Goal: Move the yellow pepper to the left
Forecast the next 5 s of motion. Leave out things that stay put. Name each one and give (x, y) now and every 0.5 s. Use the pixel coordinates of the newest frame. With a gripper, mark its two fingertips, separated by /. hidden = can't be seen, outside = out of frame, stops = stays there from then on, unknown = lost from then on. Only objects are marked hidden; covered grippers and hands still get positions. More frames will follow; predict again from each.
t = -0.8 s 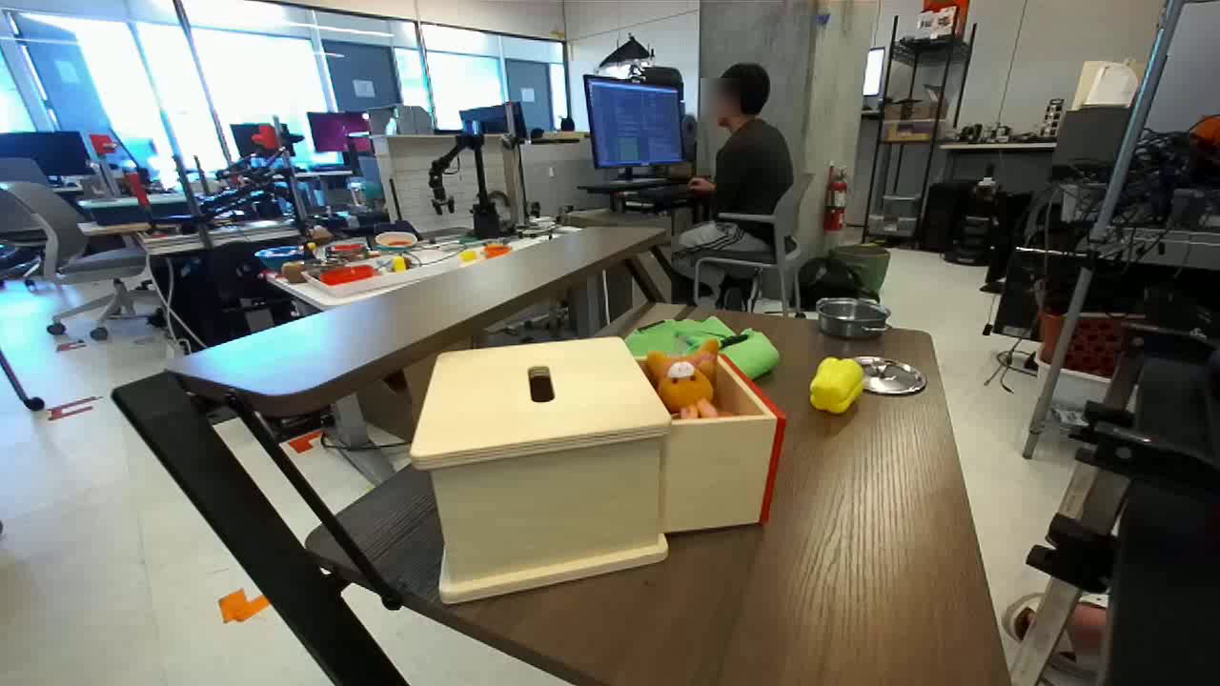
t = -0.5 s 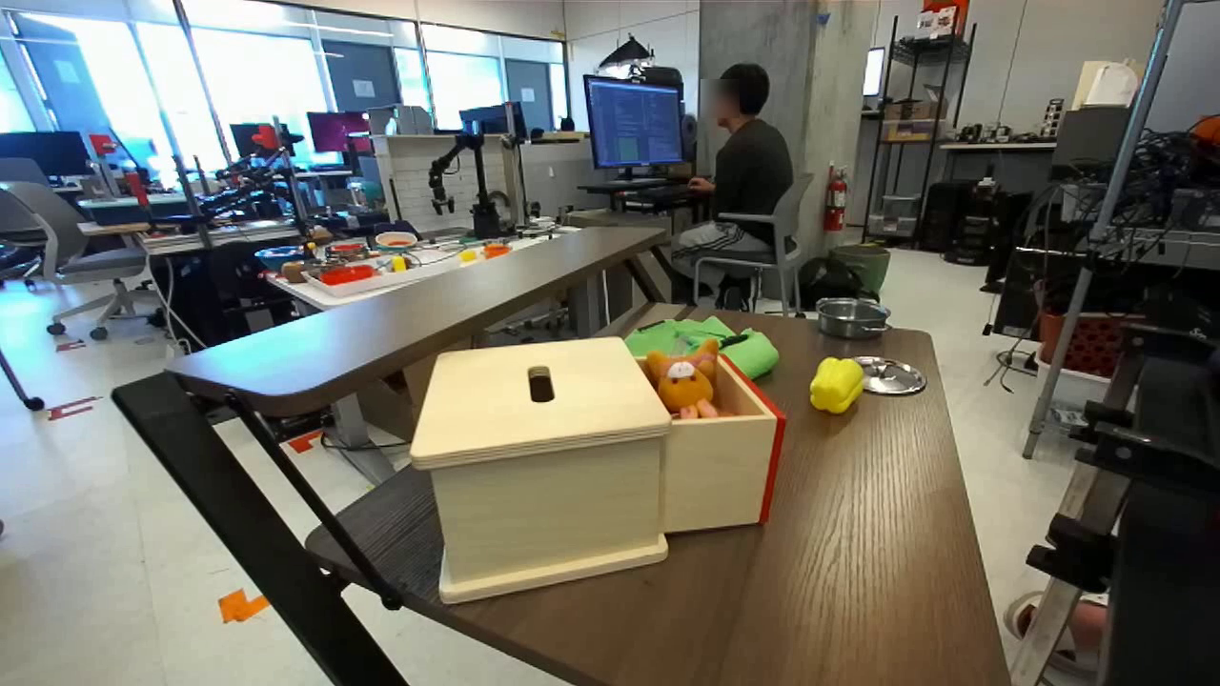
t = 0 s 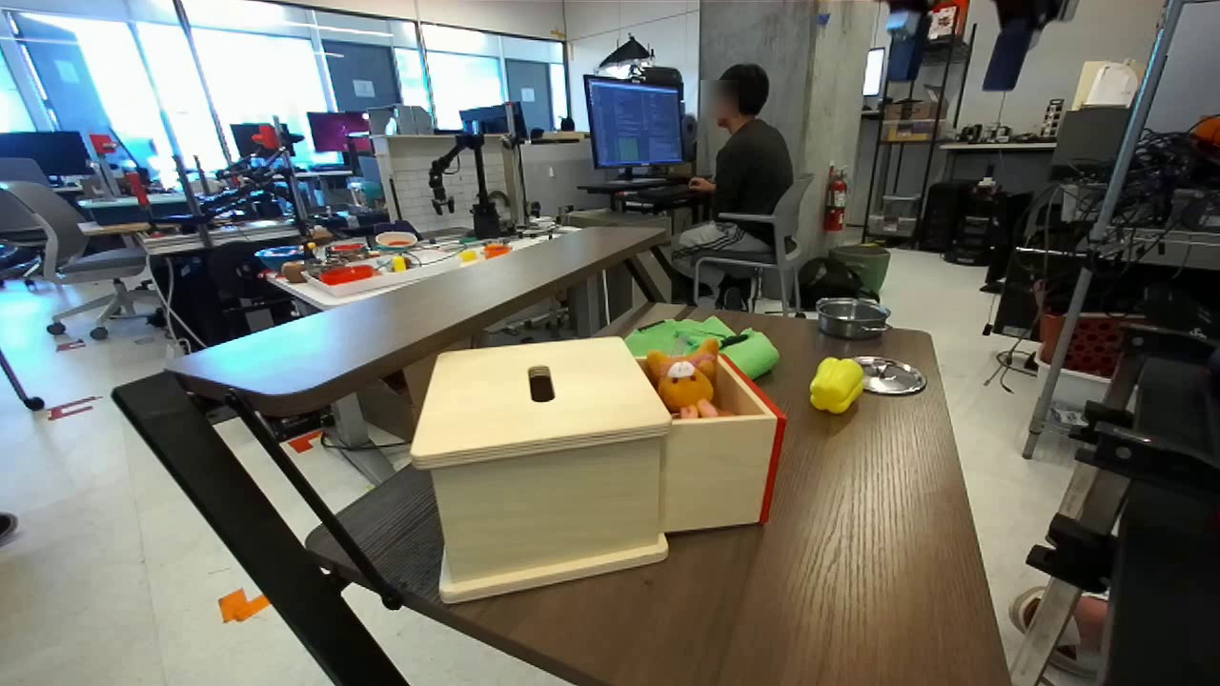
yellow bell pepper: (837, 385) (837, 385) (837, 385) (837, 385) (847, 385) (842, 383) (821, 352) (820, 335) (847, 377) (874, 474) (881, 564)
gripper: (994, 89)/(905, 82) (926, 229)/(834, 226) (887, 309)/(796, 300) (902, 368)/(811, 361) (891, 391)/(818, 387) (860, 397)/(817, 394) (829, 382)/(785, 380) (827, 337)/(778, 337) (860, 390)/(814, 402) (893, 491)/(854, 522) (894, 566)/(862, 610)

